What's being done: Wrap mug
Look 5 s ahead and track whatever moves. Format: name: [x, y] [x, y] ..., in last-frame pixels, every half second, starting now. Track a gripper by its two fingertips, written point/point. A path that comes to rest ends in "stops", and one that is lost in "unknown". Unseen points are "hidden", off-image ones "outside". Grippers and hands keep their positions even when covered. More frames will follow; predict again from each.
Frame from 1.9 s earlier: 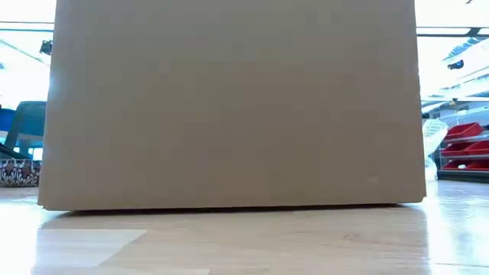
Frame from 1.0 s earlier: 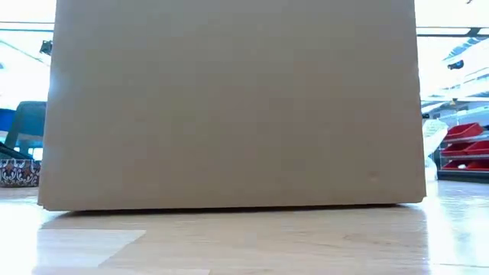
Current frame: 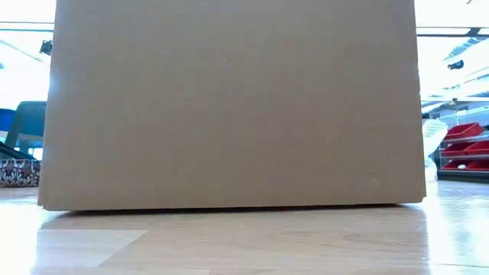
cardboard box: [234, 80] [234, 80] [234, 80] [234, 80] [234, 80] [234, 80] [234, 80] [228, 80] [206, 81] [207, 82] [208, 85]
left gripper: outside outside outside [0, 59]/[76, 70] [0, 86]/[76, 90] [0, 93]/[76, 95] [0, 95]/[76, 93] [0, 141]/[67, 118] [8, 162]/[80, 108] [69, 99]/[94, 83] [92, 106]/[89, 102]
right gripper: outside outside outside outside [434, 73]/[439, 73] [448, 74]/[453, 76] [487, 108]/[487, 107] [487, 141]/[487, 137] [361, 115]/[365, 117] [338, 110]/[343, 113] [319, 116]/[324, 119]

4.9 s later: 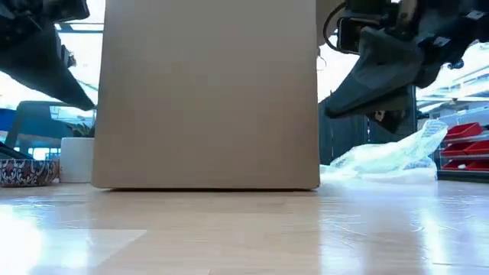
cardboard box: [209, 85] [204, 86] [201, 88] [199, 90] stops
left gripper: [92, 108]/[89, 103] [89, 98]/[86, 97] [103, 74]/[97, 72] [124, 60]/[118, 60] [136, 61]/[131, 61] [104, 79]/[99, 79] [109, 70]/[105, 71] [115, 60]/[110, 62] [120, 50]/[115, 54] [124, 49]/[120, 53] [127, 48]/[122, 52]
right gripper: [326, 114]/[331, 117] [292, 123]/[296, 127] [271, 119]/[276, 124] [266, 109]/[270, 113] [265, 113]/[270, 118] [254, 121]/[258, 125] [276, 120]/[279, 124] [297, 120]/[300, 122] [318, 120]/[321, 121] [310, 117]/[313, 119] [301, 118]/[305, 121]

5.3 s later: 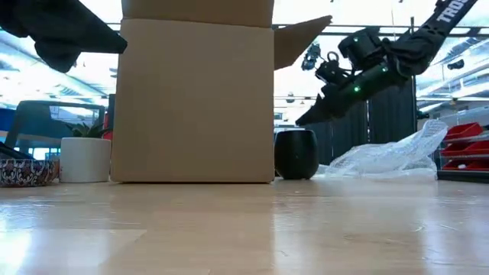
black mug: [296, 154] [296, 154] [296, 154] [296, 154] [296, 154] [297, 154] [300, 154] [314, 149] [344, 135] [337, 131] [306, 134]
left gripper: [126, 47]/[121, 52] [126, 47]/[121, 52] [125, 48]/[121, 52] [125, 48]/[120, 53] [125, 47]/[121, 52] [125, 47]/[121, 51] [125, 47]/[121, 52] [125, 50]/[120, 53] [129, 53]/[124, 58] [138, 59]/[133, 63] [148, 64]/[143, 68]
right gripper: [296, 123]/[300, 125] [287, 113]/[290, 115] [284, 122]/[287, 124] [282, 131]/[285, 132] [286, 134]/[289, 134] [295, 143]/[294, 141] [301, 145]/[300, 143] [317, 138]/[315, 136] [351, 117]/[345, 115] [346, 108]/[340, 105] [312, 108]/[309, 104]

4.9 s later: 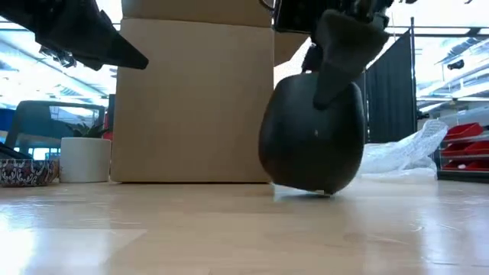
black mug: [313, 134] [282, 137] [274, 142] stops
bubble wrap sheet: [384, 157] [384, 157] [384, 157] [384, 157] [384, 157] [384, 157] [384, 157] [384, 157] [384, 157] [379, 148] [383, 156]
left gripper: [147, 64]/[143, 68] [148, 63]/[144, 67] [148, 63]/[144, 67] [145, 65]/[141, 69] [145, 66]/[140, 70] [146, 65]/[142, 70] [149, 66]/[145, 70] [150, 66]/[145, 70] [150, 66]/[145, 71] [150, 66]/[145, 71] [151, 51]/[145, 56]
right gripper: [319, 107]/[316, 103] [280, 111]/[281, 105] [265, 96]/[259, 88] [309, 66]/[310, 63] [368, 102]/[367, 99] [398, 143]/[392, 140] [389, 146]/[378, 145] [378, 146]/[372, 141] [367, 153]/[365, 148] [356, 126]/[356, 122] [356, 52]/[359, 51]

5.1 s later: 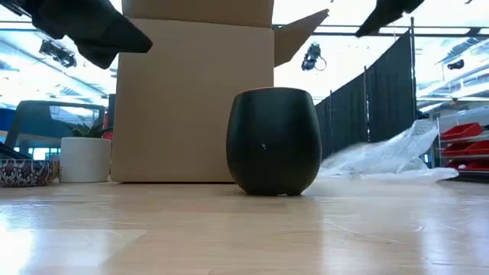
bubble wrap sheet: [384, 158] [389, 160] [389, 160] [393, 162] [400, 159] [401, 137] [399, 121] [422, 134] [435, 136] [435, 134] [436, 145]
right gripper: [357, 36]/[360, 34] [383, 102]/[380, 99] [388, 144]/[381, 138] [402, 164]/[389, 154] [414, 161]/[402, 152] [402, 105]/[394, 99] [398, 53]/[390, 49] [455, 51]/[450, 49] [481, 54]/[459, 53] [478, 38]/[419, 34] [487, 4]/[416, 0]

